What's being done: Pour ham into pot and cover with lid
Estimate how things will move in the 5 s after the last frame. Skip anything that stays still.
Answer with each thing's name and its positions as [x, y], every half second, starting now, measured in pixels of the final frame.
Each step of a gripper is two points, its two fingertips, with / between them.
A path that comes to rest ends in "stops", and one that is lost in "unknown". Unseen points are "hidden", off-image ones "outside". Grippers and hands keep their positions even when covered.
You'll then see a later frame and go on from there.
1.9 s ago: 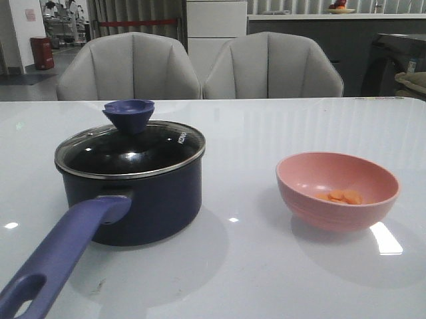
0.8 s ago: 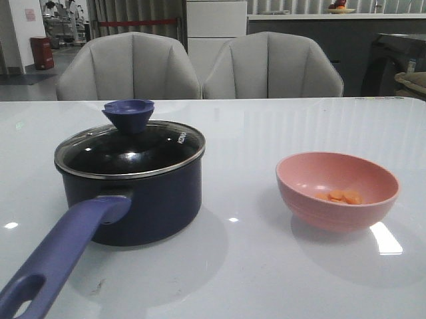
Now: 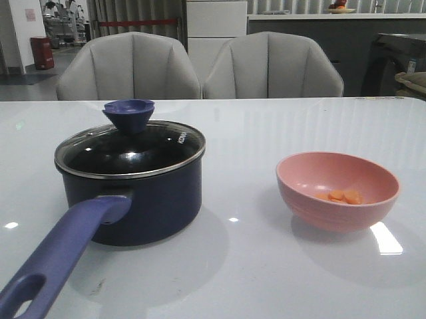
glass lid with blue knob: [130, 145] [130, 145] [130, 145] [130, 145] [130, 145] [130, 145] [130, 145] [129, 146] [126, 143] [109, 125] [75, 102]
robot's left gripper: outside outside outside outside [74, 46]/[130, 36] [121, 85]/[176, 78] [127, 119]/[181, 115] [136, 116]/[173, 113] [136, 113]/[172, 110] [135, 102]/[170, 101] [73, 58]/[110, 56]

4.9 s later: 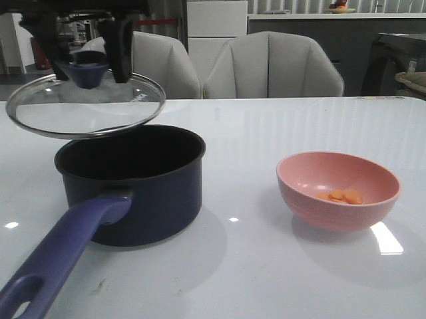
glass lid with blue knob: [87, 100] [15, 108] hidden hidden hidden hidden hidden hidden hidden hidden hidden
robot's left gripper: [90, 61]/[126, 59] outside outside outside outside outside outside outside stops

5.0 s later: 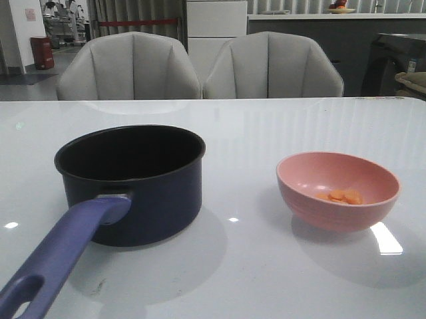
pink bowl: [338, 191] [338, 191] [338, 191] [334, 189] [302, 143] [192, 62] [141, 41] [107, 33] [113, 40] [146, 44] [238, 74]
orange ham slices: [340, 199] [340, 199] [340, 199] [336, 197] [302, 155] [194, 93] [150, 75] [126, 90] [134, 139] hidden hidden
robot's right gripper: outside outside [378, 164]/[425, 169] [381, 191]/[397, 193] [342, 127]/[355, 127] [217, 39]/[229, 36] [153, 8]/outside outside [147, 0]/outside [167, 39]/[181, 38] [281, 71]/[294, 72]

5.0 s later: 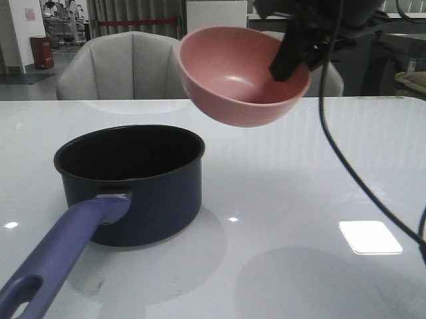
pink bowl: [244, 76] [321, 115] [332, 177] [328, 190] [331, 192] stops
robot's right gripper: [286, 72]/[299, 73] [362, 112]/[375, 114] [373, 173]/[388, 174] [375, 161]/[408, 161] outside outside outside outside stops

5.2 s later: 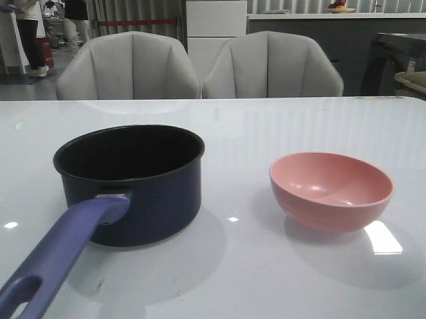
glass lid with blue knob: hidden hidden hidden hidden hidden hidden hidden [28, 123] [101, 117] [112, 138] [114, 141]
robot's left gripper: outside outside outside outside outside outside outside [4, 81]/[38, 77] [107, 92]/[137, 89] [117, 103]/[147, 101] [117, 112]/[147, 110]

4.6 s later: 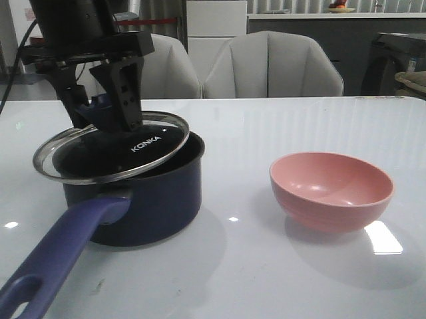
glass lid with blue knob: [111, 143] [115, 140] [124, 139] [131, 139] [130, 142] stops
robot's left gripper: [115, 112]/[145, 110] [120, 108]/[150, 105] [133, 107]/[163, 106] [135, 110]/[165, 110] [128, 110]/[170, 110] [100, 35]/[145, 31] outside outside outside stops

